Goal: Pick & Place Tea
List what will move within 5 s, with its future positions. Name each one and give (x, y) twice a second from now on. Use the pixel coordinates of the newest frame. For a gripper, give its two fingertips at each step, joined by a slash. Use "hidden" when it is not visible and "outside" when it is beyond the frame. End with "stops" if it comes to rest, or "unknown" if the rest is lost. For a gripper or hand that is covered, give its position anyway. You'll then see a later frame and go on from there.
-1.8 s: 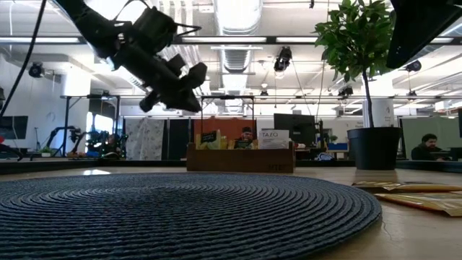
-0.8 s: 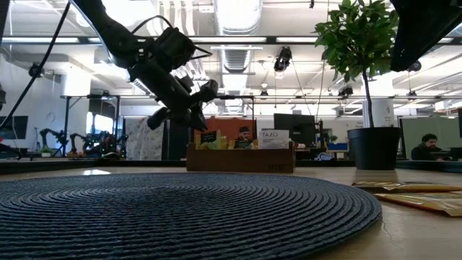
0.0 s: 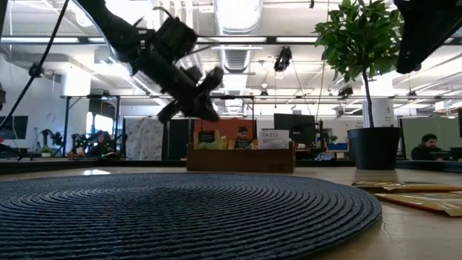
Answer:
orange tea packet: (406, 187) (406, 187) (406, 187) (406, 187) (404, 187) (402, 187) (397, 188) (398, 188) (404, 188) (404, 187) (408, 186)
robot's left gripper: (216, 122)/(218, 120) (244, 88)/(245, 85) (252, 93)/(253, 90) (320, 117)/(324, 114) (339, 160)/(342, 159) (346, 158)/(350, 156) (335, 182)/(339, 180) (355, 182)/(360, 180) (353, 191)/(359, 189) (366, 167)/(371, 165) (363, 199)/(368, 198)
robot's right gripper: (401, 73)/(405, 72) outside outside outside (449, 172)/outside (400, 166)/(435, 188) (399, 168)/(424, 185) (390, 164)/(413, 180) (387, 161)/(416, 181) (386, 156)/(416, 177) (403, 171)/(435, 189)

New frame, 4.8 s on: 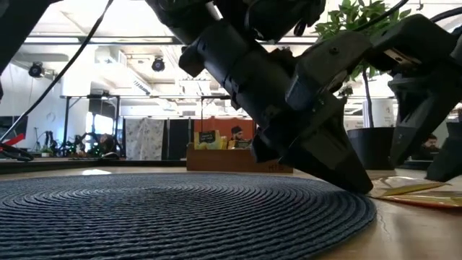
orange tea packet: (404, 186) (407, 181) (398, 159) (391, 123) (380, 93) (350, 88) (320, 82) (297, 78) (296, 77) (294, 74) (293, 71)
robot's left gripper: (362, 199)/(368, 198) (368, 196)/(374, 195) (361, 184)/(366, 182) (335, 136)/(339, 134) (291, 53)/(295, 48) (257, 68)/(260, 63) (260, 67)/(261, 62) (271, 71)/(272, 67) (272, 77)/(274, 72) (274, 80)/(275, 75) (272, 82)/(273, 77)
robot's right gripper: (396, 165)/(428, 183) (381, 166)/(410, 186) (393, 164)/(410, 178) (409, 162)/(409, 162) (413, 97)/(413, 97) (354, 87)/(354, 86) (328, 85)/(327, 84) (321, 86)/(321, 85) (320, 84)/(320, 84) (318, 83)/(318, 82) (315, 80)/(315, 80)

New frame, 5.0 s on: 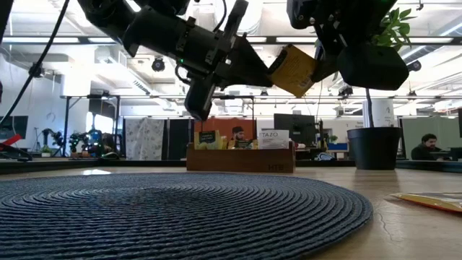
orange tea packet: (293, 71) (290, 72) (293, 74) (297, 74) (293, 94) (270, 103) (247, 112) (232, 122) (231, 133) (229, 144) (230, 148)
yellow-green tea packet: (207, 144) (207, 144) (207, 144) (207, 144) (207, 144) (207, 144) (207, 144) (205, 144) (200, 144) (195, 144) (195, 144)
robot's left gripper: (272, 82)/(273, 77) (273, 85)/(277, 73) (287, 89)/(291, 81) (295, 83)/(295, 82) (287, 97)/(287, 97) (249, 63)/(249, 63) (237, 87)/(237, 87) (239, 120)/(239, 120) (240, 133)/(240, 133) (228, 144)/(227, 144) (236, 142)/(235, 142)
robot's right gripper: (315, 80)/(315, 80) (314, 80)/(314, 80) (313, 82)/(312, 81) (317, 86)/(317, 85) (333, 75)/(333, 68) (393, 46)/(390, 43) (396, 51)/(396, 49) (407, 50)/(409, 50) (408, 57)/(410, 56) (409, 63)/(411, 61) (409, 65)/(411, 63)

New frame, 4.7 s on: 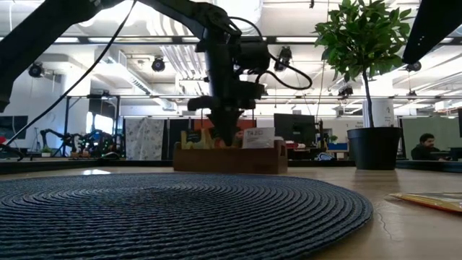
orange and red tea packet: (433, 201) (433, 201) (433, 201) (433, 201) (433, 201) (433, 201) (433, 201) (440, 202) (445, 196) (416, 151) (366, 83)
robot's left gripper: (228, 144)/(228, 144) (236, 142)/(235, 142) (240, 137)/(236, 141) (244, 96)/(243, 98) (287, 39)/(282, 27) (292, 85)/(293, 70) (333, 116)/(339, 101) (431, 180)/(456, 172) (420, 215)/(444, 213) (375, 144)/(391, 135) outside
robot's right gripper: (409, 65)/(412, 62) (409, 65)/(411, 63) (408, 65)/(411, 63) (414, 70)/(416, 68) outside outside outside outside outside outside (413, 56)/(412, 56)

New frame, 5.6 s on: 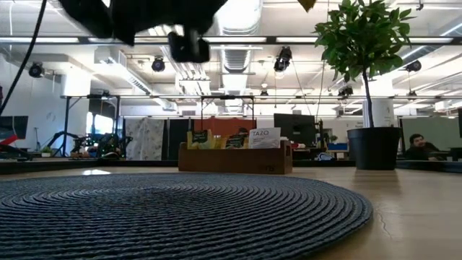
orange and red tea packet: (306, 1) hidden hidden hidden hidden hidden (336, 96) (286, 83) (246, 73) stops
robot's left gripper: outside (250, 4)/outside (251, 16)/(250, 2) (246, 11)/outside (244, 1)/outside outside (234, 56)/(236, 49) (226, 47)/(230, 46) (230, 67)/(235, 70) (236, 77)/(242, 80) (244, 78)/(245, 79)
robot's right gripper: outside outside outside outside outside (311, 19)/(312, 20) (336, 91)/(337, 91) (256, 70)/(256, 70) (250, 69)/(250, 69) stops

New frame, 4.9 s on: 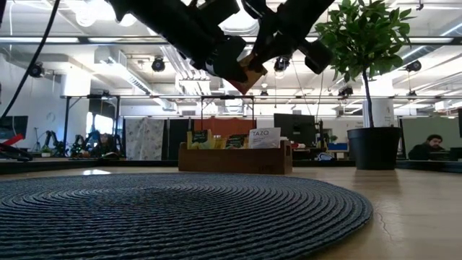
orange and red tea packet: (245, 74) (243, 73) (235, 95) (248, 66) (233, 78) (223, 78) (224, 79) (235, 97) (236, 118) (233, 132) (240, 139)
robot's left gripper: (244, 77)/(246, 78) (243, 79)/(244, 79) (231, 103)/(231, 103) (243, 74)/(243, 73) (228, 86)/(228, 85) (214, 85)/(214, 84) (216, 85)/(216, 84) (197, 104)/(200, 101) (180, 90)/(184, 84) (160, 105)/(165, 99) (152, 101)/(156, 94)
robot's right gripper: (248, 69)/(248, 69) (242, 63)/(245, 66) (255, 53)/(273, 70) (273, 41)/(275, 55) (248, 48)/(250, 55) (225, 60)/(227, 65) (228, 69)/(228, 69) (241, 86)/(241, 86) (242, 116)/(242, 116) (235, 124)/(235, 124) (239, 132)/(239, 132)

